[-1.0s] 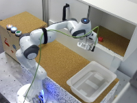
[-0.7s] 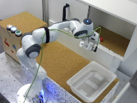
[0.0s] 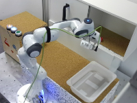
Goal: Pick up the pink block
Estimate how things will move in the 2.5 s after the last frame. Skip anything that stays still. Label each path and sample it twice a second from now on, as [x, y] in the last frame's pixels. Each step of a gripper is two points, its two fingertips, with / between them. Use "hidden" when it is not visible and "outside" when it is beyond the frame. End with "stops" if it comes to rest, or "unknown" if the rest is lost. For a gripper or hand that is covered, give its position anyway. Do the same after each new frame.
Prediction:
gripper: [95, 43]/[87, 41] [96, 41]/[89, 38] [99, 40]/[93, 37] [102, 39]/[96, 36] [104, 40]/[97, 36] [104, 39]/[97, 36]

